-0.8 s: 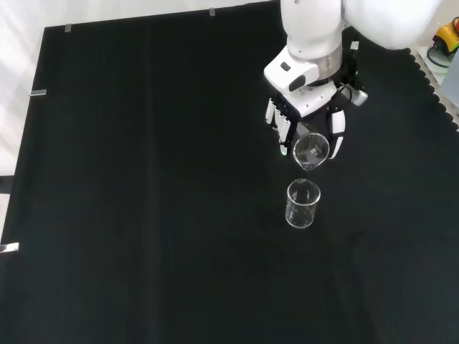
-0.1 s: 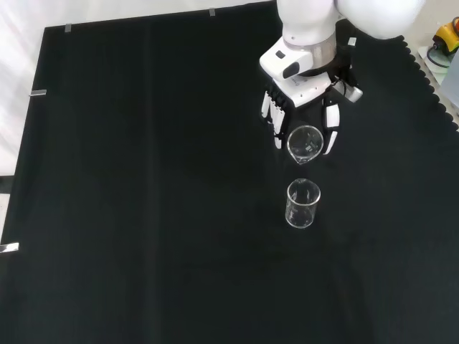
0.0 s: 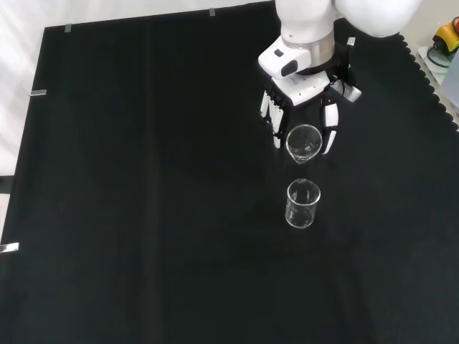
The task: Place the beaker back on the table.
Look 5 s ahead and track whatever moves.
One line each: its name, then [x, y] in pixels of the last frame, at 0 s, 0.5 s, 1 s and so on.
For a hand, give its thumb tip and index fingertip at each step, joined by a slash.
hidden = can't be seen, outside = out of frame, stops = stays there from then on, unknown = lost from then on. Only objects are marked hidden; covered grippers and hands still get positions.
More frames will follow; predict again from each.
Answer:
clear glass beaker with spout: [303, 143] [300, 141] [297, 140] [294, 141] [292, 144] [288, 148] [286, 153] [283, 154] [284, 158] [282, 160] [281, 162]
five-fingered robot hand: [323, 153]/[280, 148] [321, 152]/[278, 147] [318, 151]/[276, 147] [316, 152]/[274, 148] [313, 153]/[273, 150] [309, 156]/[269, 153] [308, 161]/[268, 158] [305, 162]/[265, 159] [305, 165]/[266, 163] [303, 167]/[264, 165] [301, 169]/[263, 166]

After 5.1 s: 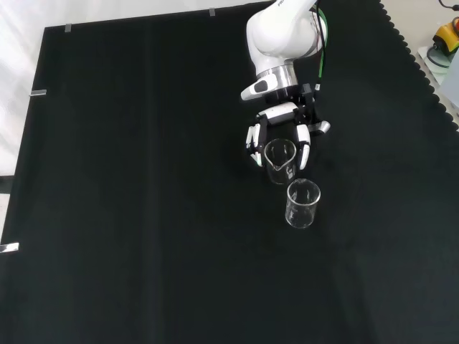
five-fingered robot hand: [301, 169]/[263, 166] [301, 172]/[263, 168] [301, 174]/[263, 171] [302, 178]/[264, 173] [301, 176]/[263, 172] [299, 173]/[262, 170] [298, 170]/[261, 168] [299, 169]/[261, 166] [299, 167]/[260, 165] [299, 156]/[257, 152] [300, 141]/[254, 137]

